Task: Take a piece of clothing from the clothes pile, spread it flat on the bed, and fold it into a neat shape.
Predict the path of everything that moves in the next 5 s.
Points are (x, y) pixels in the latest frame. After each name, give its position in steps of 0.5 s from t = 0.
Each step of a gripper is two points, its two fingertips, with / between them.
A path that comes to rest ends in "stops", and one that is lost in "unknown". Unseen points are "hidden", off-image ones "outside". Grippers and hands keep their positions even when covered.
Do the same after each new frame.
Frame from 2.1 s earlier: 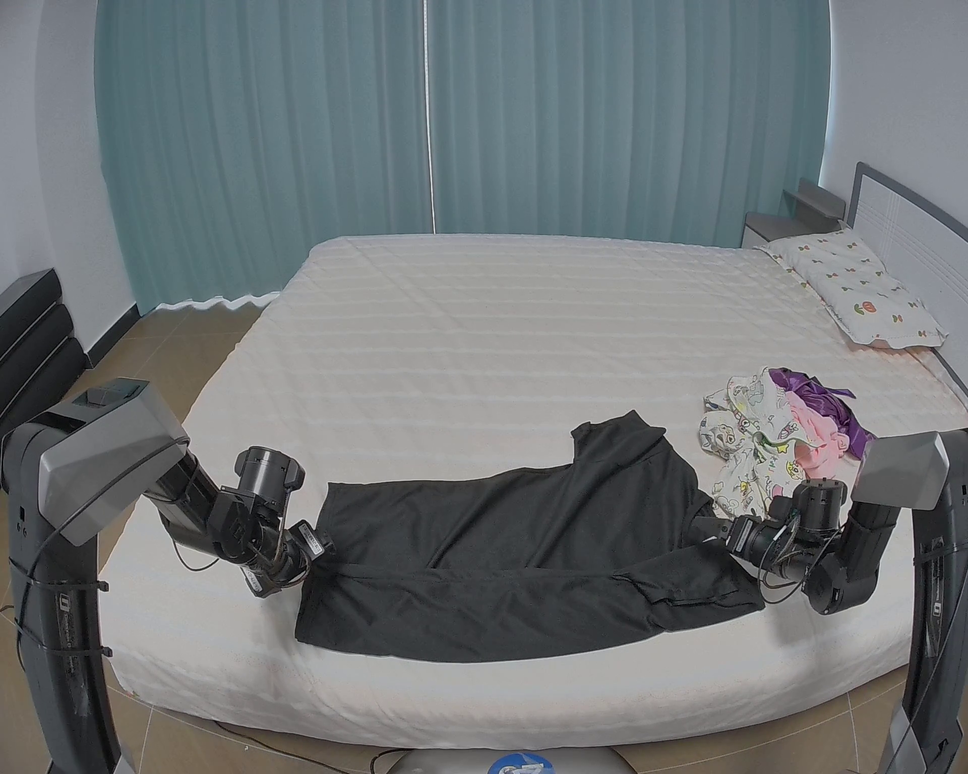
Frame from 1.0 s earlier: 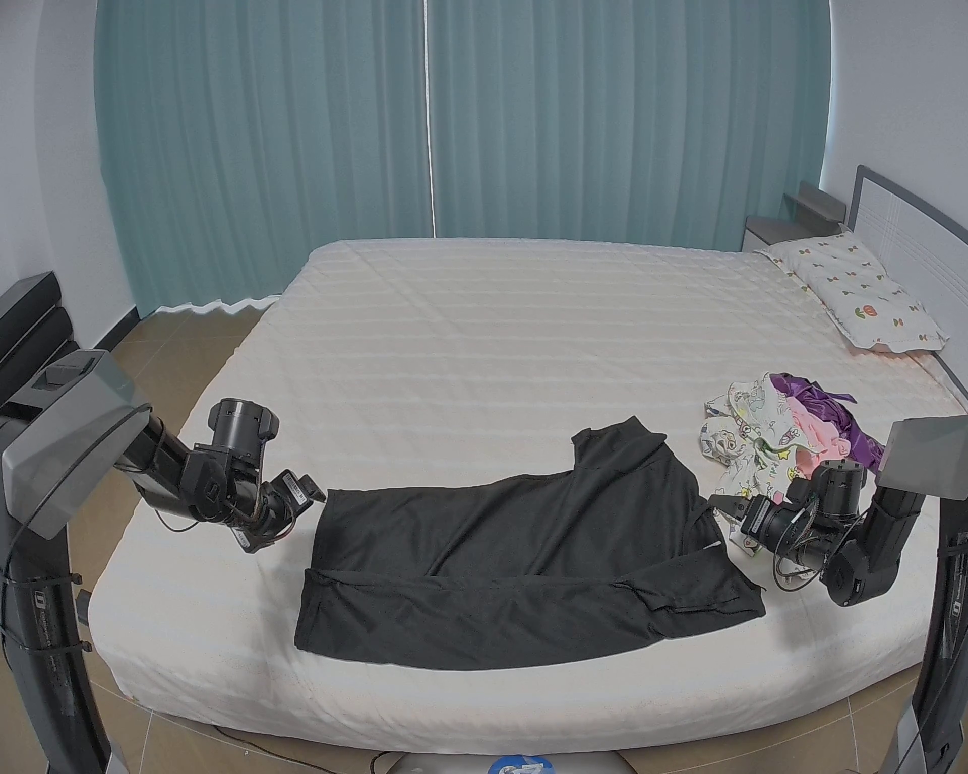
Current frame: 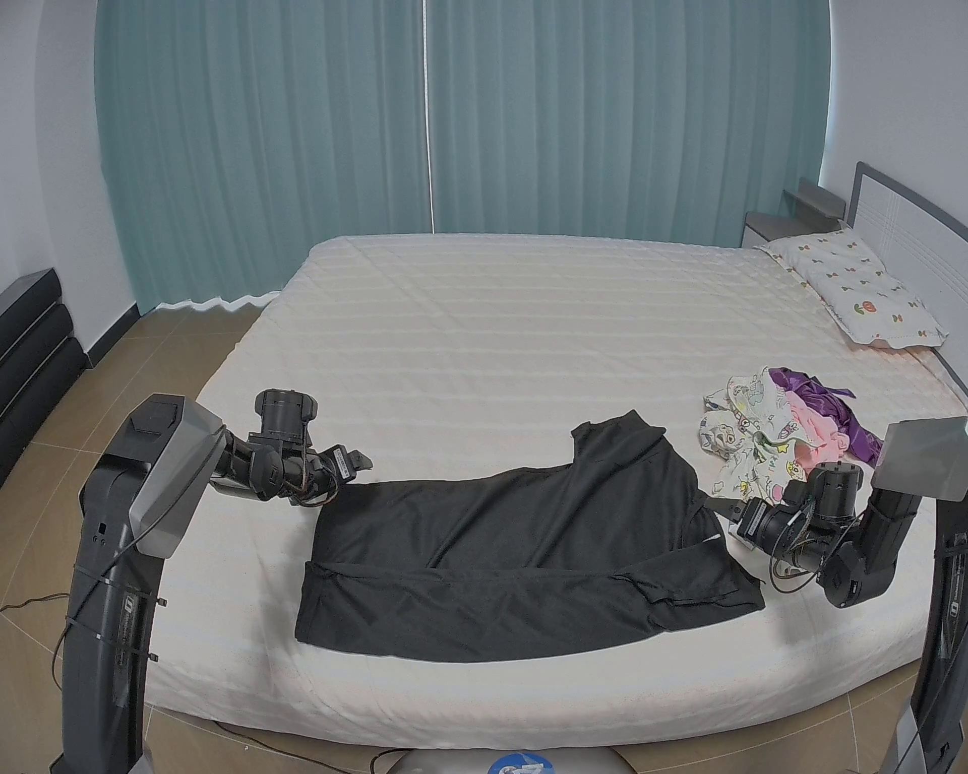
black T-shirt: (538, 556) (538, 556) (537, 555) (534, 552) (532, 550) (531, 548) (529, 544) (526, 540) (528, 538) (528, 542) (531, 561)
robot's left gripper: (322, 490)/(371, 467) (345, 488)/(352, 485) (331, 483)/(335, 482) (317, 466)/(321, 464) (314, 466)/(317, 465) (314, 468)/(317, 466) (312, 453)/(315, 451) (313, 445)/(316, 444) (311, 446)/(315, 445) (308, 457)/(311, 456) (303, 491)/(307, 490)
robot's right gripper: (709, 498)/(744, 522) (686, 485)/(722, 509) (662, 426)/(702, 451) (653, 418)/(692, 442) (646, 436)/(684, 458) (668, 451)/(670, 453) (695, 429)/(697, 430) (702, 421)/(704, 423) (712, 422)/(714, 424) (718, 429)/(720, 430) (718, 480)/(720, 481)

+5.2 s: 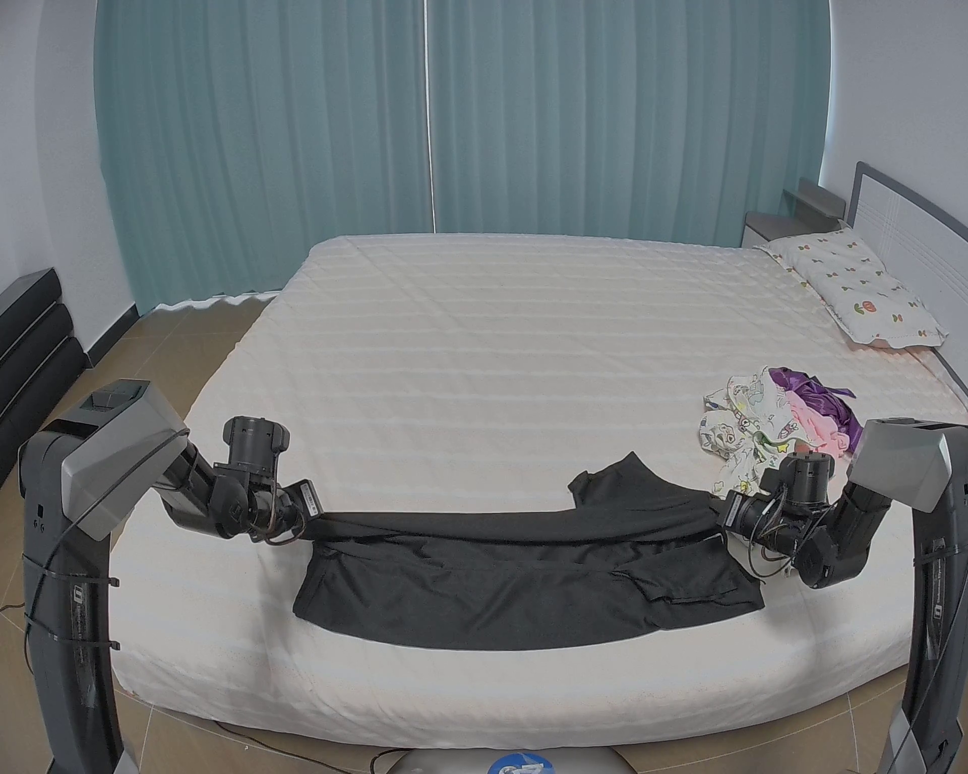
robot's left gripper: (301, 520)/(305, 518) (280, 549)/(325, 534) (272, 546)/(315, 502) (287, 556)/(320, 502) (287, 559)/(320, 505) stops
robot's right gripper: (718, 504)/(720, 505) (700, 514)/(740, 527) (688, 465)/(730, 488) (650, 475)/(693, 497) (668, 494)/(673, 496) (685, 499)/(687, 501) (710, 523)/(712, 525) (701, 548)/(725, 558) (688, 539)/(729, 582) (672, 556)/(714, 601) (682, 560)/(705, 583)

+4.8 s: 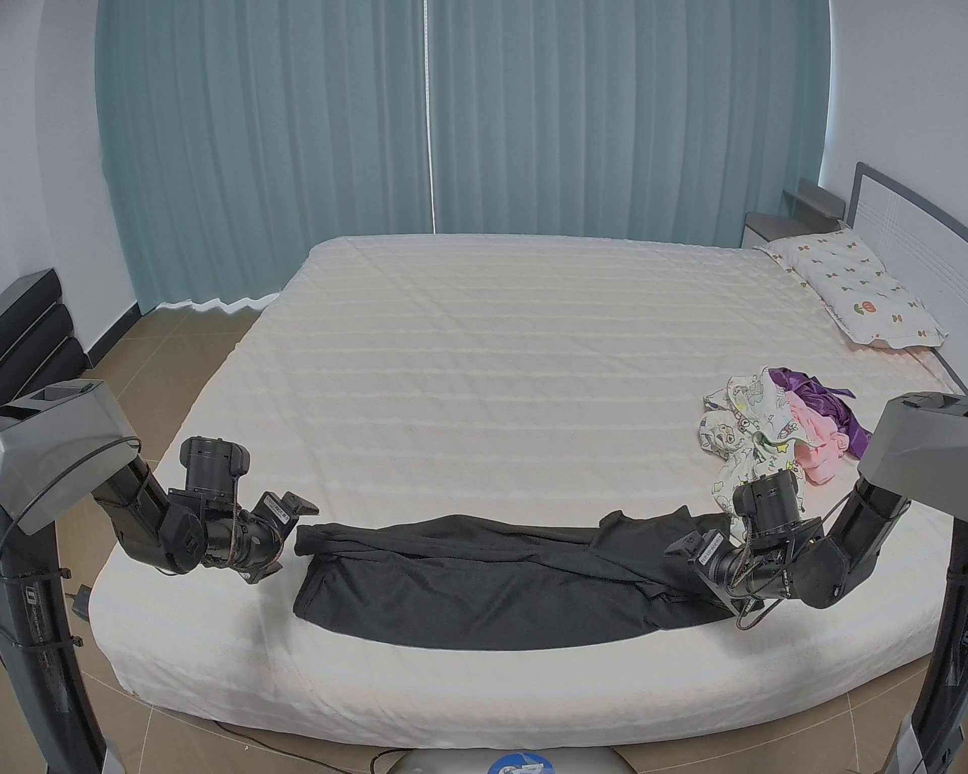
black T-shirt: (529, 579) (529, 579) (529, 579) (529, 579) (529, 575) (527, 564) (526, 543) (523, 540) (523, 538) (522, 547) (525, 571)
robot's left gripper: (281, 563)/(316, 511) (279, 561)/(313, 508) (277, 547)/(317, 499) (282, 543)/(333, 509) (310, 534)/(322, 526) (310, 489)/(312, 487) (313, 442)/(315, 439) (301, 446)/(303, 443) (300, 447)/(302, 445) (296, 460)/(298, 457) (294, 502)/(296, 500)
robot's right gripper: (671, 547)/(713, 592) (696, 577)/(699, 579) (716, 532)/(718, 535) (716, 529)/(718, 532) (716, 529)/(718, 532) (721, 484)/(723, 487) (720, 432)/(721, 435) (713, 425)/(715, 428) (707, 421)/(709, 423) (700, 442)/(702, 444) (710, 507)/(712, 508)

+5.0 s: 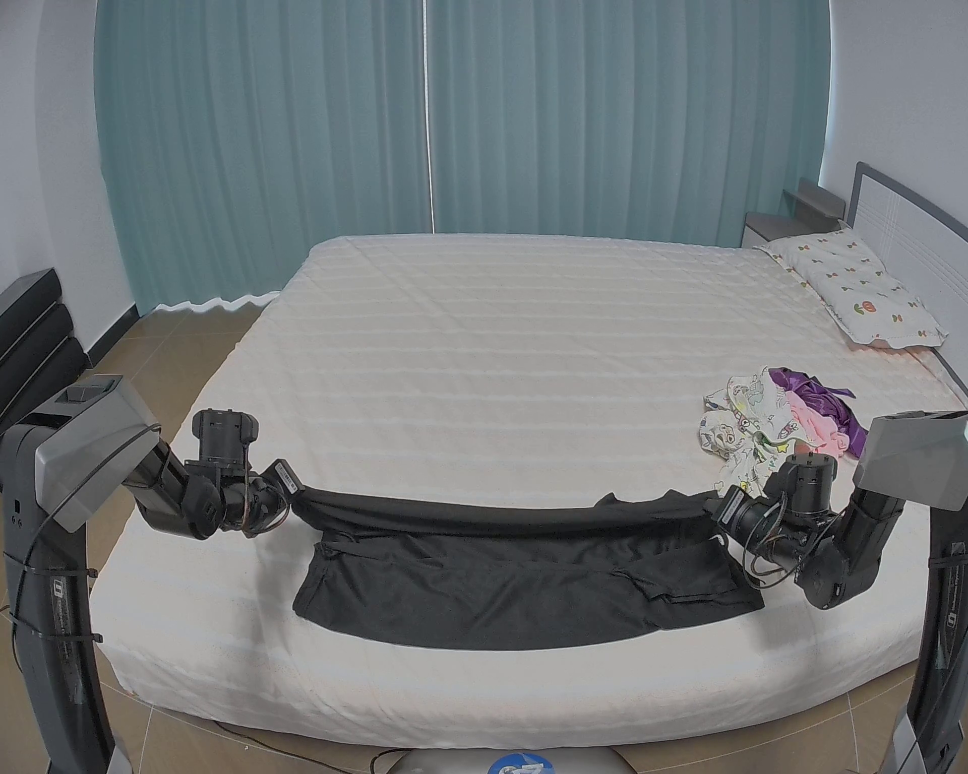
robot's left gripper: (294, 502)/(296, 500) (292, 550)/(301, 545) (268, 578)/(318, 549) (275, 589)/(327, 568) (301, 599)/(331, 592) (290, 628)/(294, 628) (275, 649)/(286, 647) (242, 617)/(299, 598) (277, 568)/(333, 547) (286, 577)/(343, 564) (302, 584)/(354, 577)
robot's right gripper: (710, 507)/(712, 508) (710, 551)/(712, 552) (705, 529)/(745, 558) (729, 522)/(765, 557) (730, 523)/(766, 558) (732, 528)/(768, 562) (733, 531)/(769, 565) (739, 536)/(775, 571) (740, 535)/(772, 573) (732, 558)/(764, 596) (733, 555)/(764, 594)

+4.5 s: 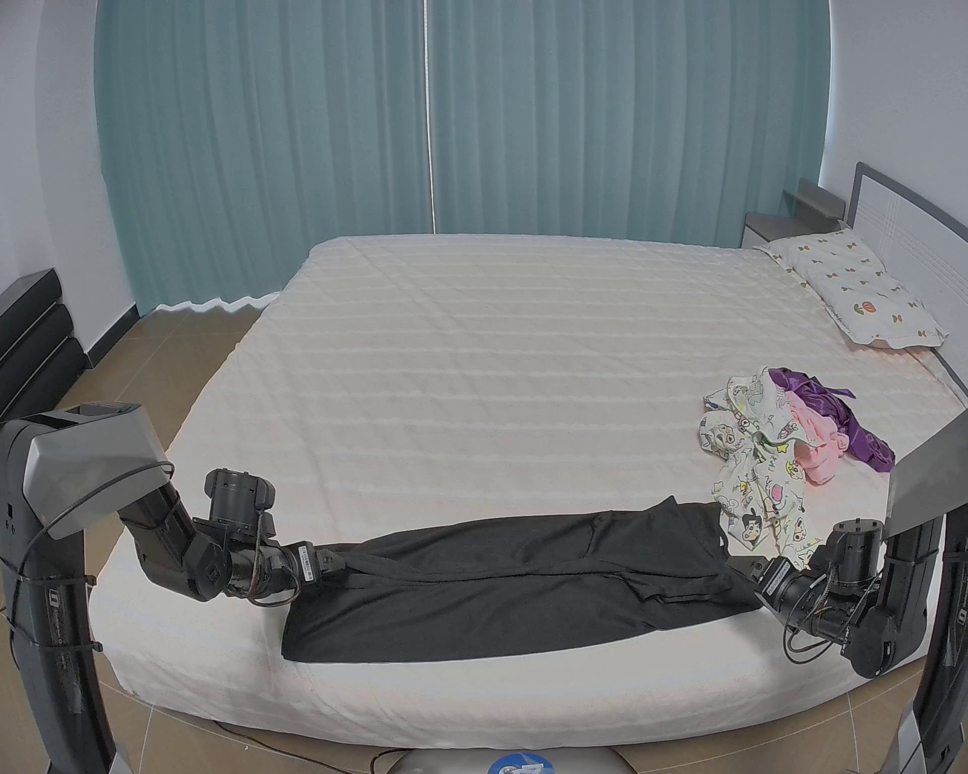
black T-shirt: (523, 584) (522, 582) (520, 581) (519, 580) (519, 580) (519, 580) (519, 580) (519, 580) (519, 580) (512, 578) (500, 573)
robot's left gripper: (286, 577)/(343, 564) (302, 584)/(354, 577) (318, 582)/(322, 581) (302, 578)/(307, 578) (290, 588)/(322, 582) (267, 573)/(324, 555) (294, 576)/(353, 563) (330, 577)/(335, 577) (322, 580)/(326, 579) (322, 572)/(326, 572) (324, 558)/(329, 557)

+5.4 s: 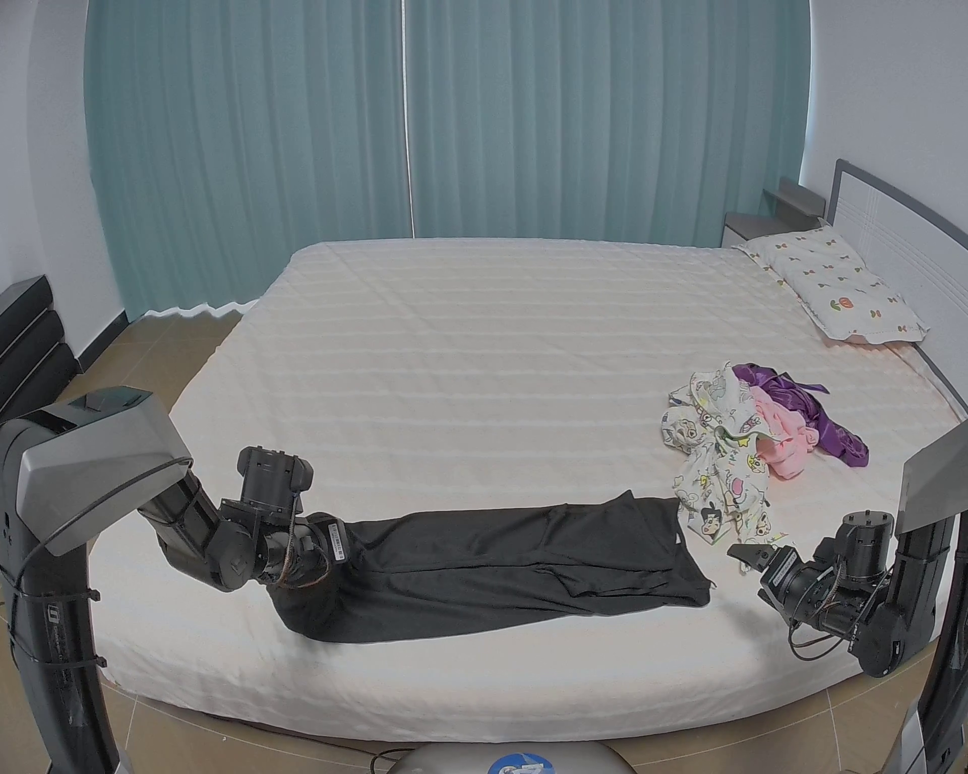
black T-shirt: (490, 570) (465, 567) (435, 565) (414, 566) (416, 568) (417, 549) (428, 538) (468, 539) (518, 541) (547, 542) (546, 543)
robot's left gripper: (333, 547)/(338, 546) (372, 523)/(377, 522) (443, 513)/(448, 512) (475, 518)/(490, 513) (443, 549)/(510, 522) (374, 580)/(433, 542) (336, 573)/(383, 525) (304, 565)/(343, 513) stops
robot's right gripper: (735, 546)/(763, 587) (736, 545)/(764, 586) (735, 546)/(763, 588) (734, 549)/(762, 590) (732, 552)/(761, 593) (707, 556)/(740, 594) (634, 537)/(680, 568) (601, 522)/(654, 548) (580, 514)/(639, 534) (609, 529)/(631, 534) (655, 544)/(659, 545)

